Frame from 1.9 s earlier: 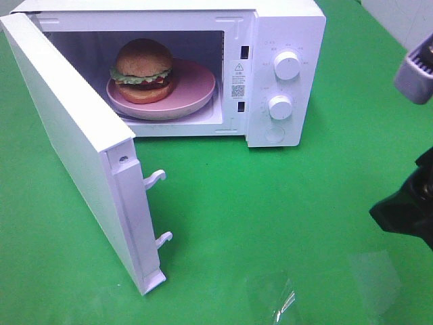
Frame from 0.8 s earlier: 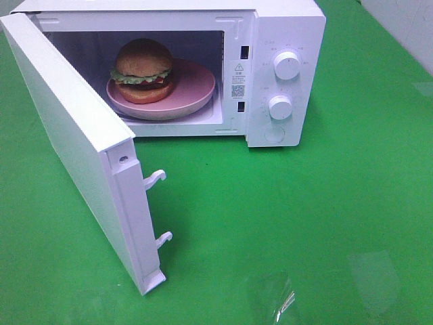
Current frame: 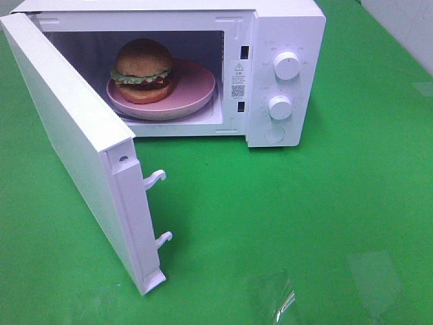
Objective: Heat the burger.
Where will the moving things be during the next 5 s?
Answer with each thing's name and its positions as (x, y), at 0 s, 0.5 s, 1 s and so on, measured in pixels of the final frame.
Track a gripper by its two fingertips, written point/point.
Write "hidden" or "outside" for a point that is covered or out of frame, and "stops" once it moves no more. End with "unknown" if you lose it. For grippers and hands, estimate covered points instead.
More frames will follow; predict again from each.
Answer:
white microwave door: (78, 141) (78, 141) (78, 141) (78, 141) (78, 141) (78, 141) (78, 141) (78, 141) (78, 141) (89, 137) (110, 119)
left gripper: outside outside outside outside outside outside outside outside (1, 109)/(0, 104) (36, 105)/(34, 99) (81, 98)/(79, 91)

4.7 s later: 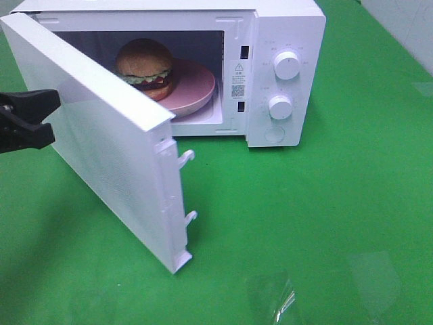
white microwave door: (97, 134) (118, 109) (137, 87) (137, 87) (137, 87) (137, 87) (137, 86) (137, 83) stops
left gripper: (59, 102)/(56, 95) (96, 95)/(93, 89) (133, 89)/(131, 83) (166, 85)/(165, 79) (178, 81)/(177, 75) (192, 77)/(190, 71) (211, 74)/(209, 69) (227, 70)/(225, 65) (230, 67)/(229, 62) (242, 80)/(238, 75) (275, 123)/(267, 116)

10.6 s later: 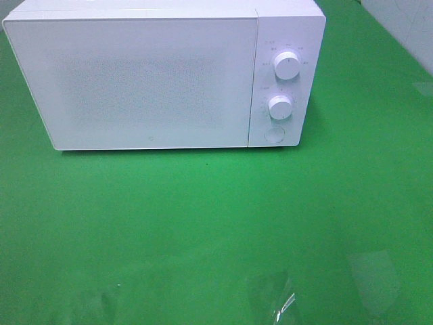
right gripper: outside outside outside (337, 109)/(391, 114) (308, 110)/(359, 114) (279, 111)/(326, 114) (268, 103)/(311, 105) (264, 101)/(301, 103) (267, 103)/(296, 105) (269, 106)/(291, 107) (271, 103)/(289, 110)

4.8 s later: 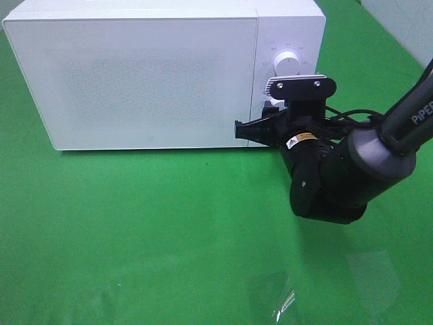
right gripper: (269, 106)/(290, 107) (273, 99)/(288, 114) (279, 97)/(279, 117) (279, 97)/(279, 117) (279, 97)/(279, 117) (277, 97)/(280, 118) (289, 95)/(294, 129) (295, 97)/(310, 122) (299, 101)/(328, 111) (302, 104)/(342, 102) outside

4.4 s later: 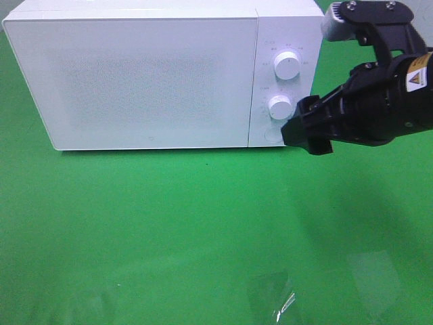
right gripper: (302, 104)/(342, 102) outside outside outside outside outside outside outside outside (404, 60)/(432, 62) (367, 78)/(411, 78)

